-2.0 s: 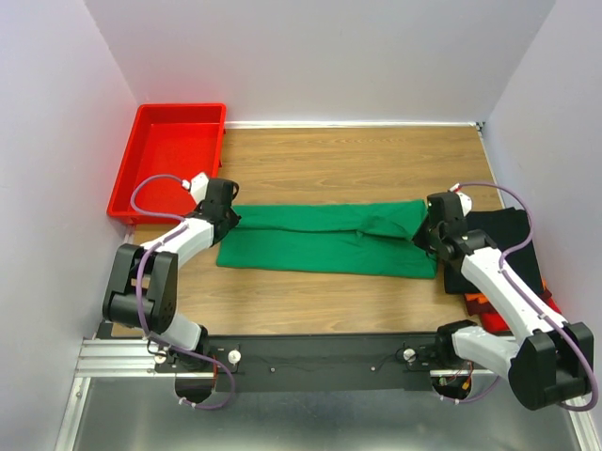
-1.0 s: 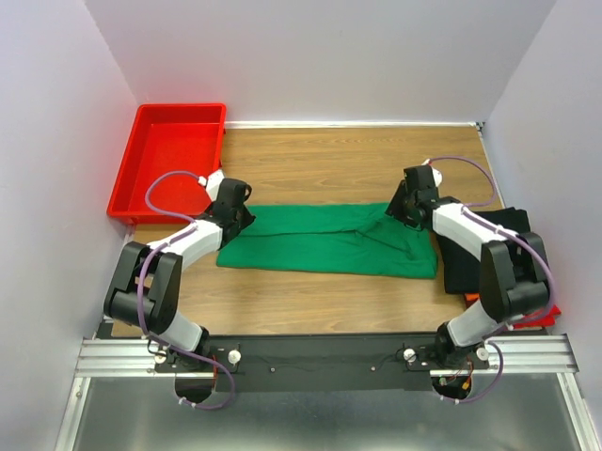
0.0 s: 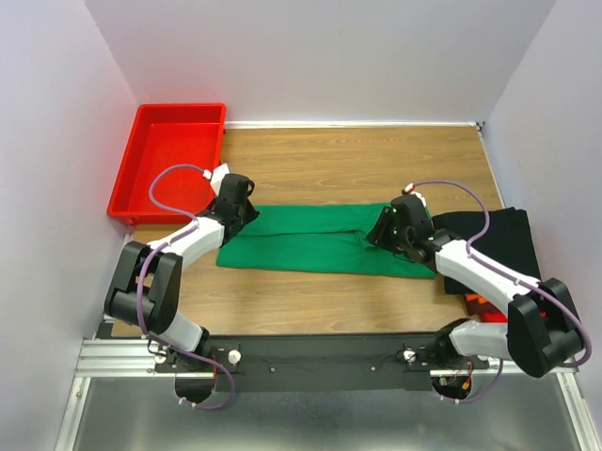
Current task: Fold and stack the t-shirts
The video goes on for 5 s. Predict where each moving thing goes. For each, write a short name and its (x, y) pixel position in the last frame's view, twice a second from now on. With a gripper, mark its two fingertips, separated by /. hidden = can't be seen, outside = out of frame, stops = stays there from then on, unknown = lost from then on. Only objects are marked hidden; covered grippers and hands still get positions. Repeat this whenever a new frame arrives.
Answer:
green t-shirt: (329, 239) (329, 239) (329, 242) (329, 242) (328, 237) (326, 228) (340, 229) (345, 228) (346, 224) (348, 216) (351, 213)
robot's left gripper: (251, 211)/(253, 210) (252, 211)/(254, 210) (253, 211)/(255, 210) (255, 215)/(256, 214) (266, 227)/(267, 227) (286, 243)/(286, 243) (351, 259)/(351, 259) (350, 239)/(352, 239) (318, 259)/(318, 259) (315, 262)/(315, 262) (314, 259)/(319, 260)
robot's right gripper: (368, 236)/(379, 240) (392, 227)/(398, 229) (388, 250)/(393, 252) (383, 252)/(390, 255) (382, 241)/(400, 249) (373, 206)/(390, 214) (343, 166)/(363, 169) (341, 162)/(366, 164) (357, 167)/(373, 170) (352, 164)/(364, 165) (353, 156)/(375, 160)

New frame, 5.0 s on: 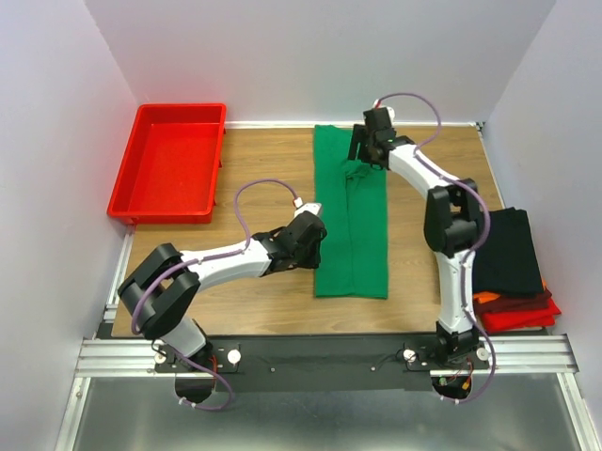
robot's left gripper: (314, 259)/(320, 260) (312, 271)/(318, 273) (316, 278)/(321, 279) (316, 282)/(320, 283) (318, 282)/(318, 282) (317, 282)/(317, 282) (312, 284)/(313, 284) (303, 274)/(304, 274) (295, 272)/(295, 272) (295, 273)/(295, 273) (300, 273)/(300, 273)
robot's right gripper: (353, 156)/(375, 160) (355, 226)/(371, 229) (347, 269)/(360, 271) (345, 280)/(357, 281) (346, 286)/(352, 287) (345, 283)/(345, 283) (330, 268)/(330, 268) (313, 260)/(313, 260) (314, 265)/(314, 265) (325, 275)/(325, 275) (337, 288)/(337, 288)

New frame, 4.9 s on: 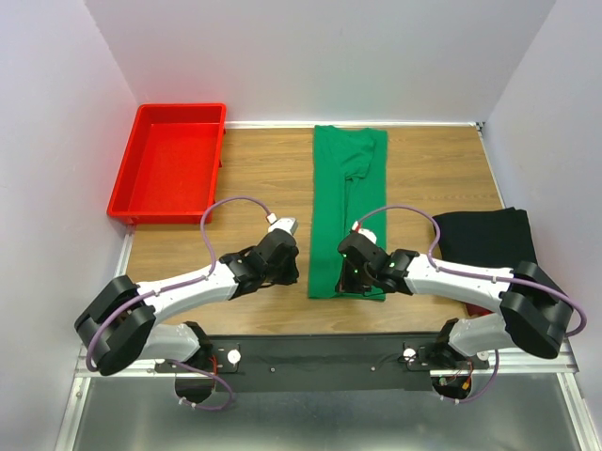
robot's left gripper: (298, 274)/(298, 274) (319, 274)/(321, 274) (325, 286)/(326, 286) (320, 280)/(321, 280) (316, 279)/(319, 280) (313, 278)/(319, 280) (337, 272)/(343, 275) (344, 279)/(350, 282) (341, 284)/(345, 286) (339, 281)/(339, 281) (319, 283)/(319, 283)
robot's right gripper: (337, 288)/(337, 288) (337, 289)/(339, 289) (335, 284)/(335, 284) (323, 278)/(325, 278) (318, 270)/(333, 272) (318, 268)/(336, 271) (345, 250)/(359, 256) (360, 255)/(373, 260) (362, 257)/(375, 263) (363, 265)/(372, 268) (345, 276)/(354, 276)

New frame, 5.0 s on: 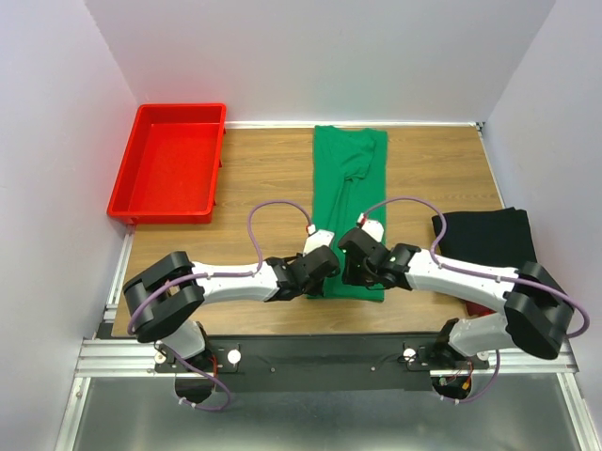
robot's right gripper: (344, 276)/(353, 277) (329, 278)/(338, 278) (325, 275)/(332, 275) (331, 279)/(338, 280) (332, 280)/(338, 281) (331, 280)/(337, 280) (339, 287)/(345, 288) (337, 286)/(343, 286) (333, 287)/(340, 288) (338, 288)/(338, 288) (357, 281)/(357, 281)

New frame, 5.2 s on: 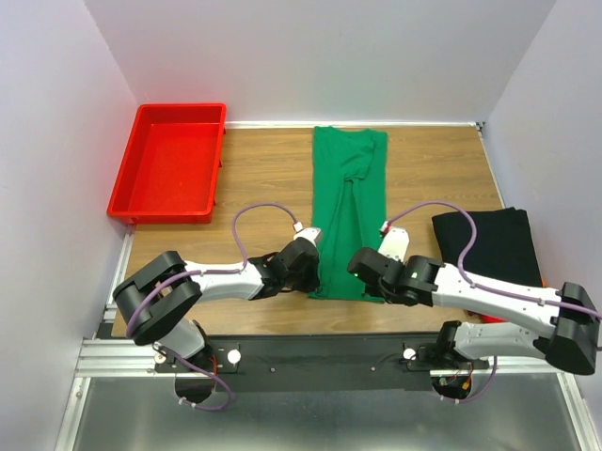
robot's right gripper: (372, 282)/(372, 282) (387, 275)/(387, 275) (381, 274)/(381, 274) (370, 282)/(370, 282) (374, 273)/(374, 273) (366, 280)/(374, 280) (368, 283)/(380, 286) (359, 284)/(369, 286) (364, 288)/(364, 288) (372, 272)/(372, 272) (384, 266)/(384, 266)

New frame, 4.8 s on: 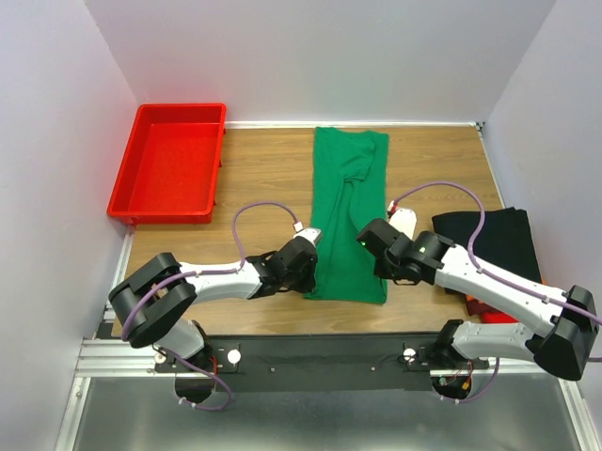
robot's left gripper: (315, 284)/(315, 284) (313, 283)/(313, 283) (311, 282)/(311, 282) (322, 274)/(324, 275) (272, 256)/(277, 255) (263, 247)/(269, 246) (264, 249)/(270, 248) (271, 252)/(276, 251) (279, 258)/(286, 257) (297, 284)/(304, 285) (305, 291)/(312, 292)
robot's right gripper: (383, 268)/(383, 268) (378, 273)/(378, 273) (353, 285)/(359, 284) (343, 273)/(363, 275) (320, 275)/(334, 275) (301, 280)/(312, 279) (309, 283)/(309, 283) (325, 285)/(325, 285) (341, 286)/(350, 287) (381, 300)/(390, 302) (386, 300)/(397, 304)

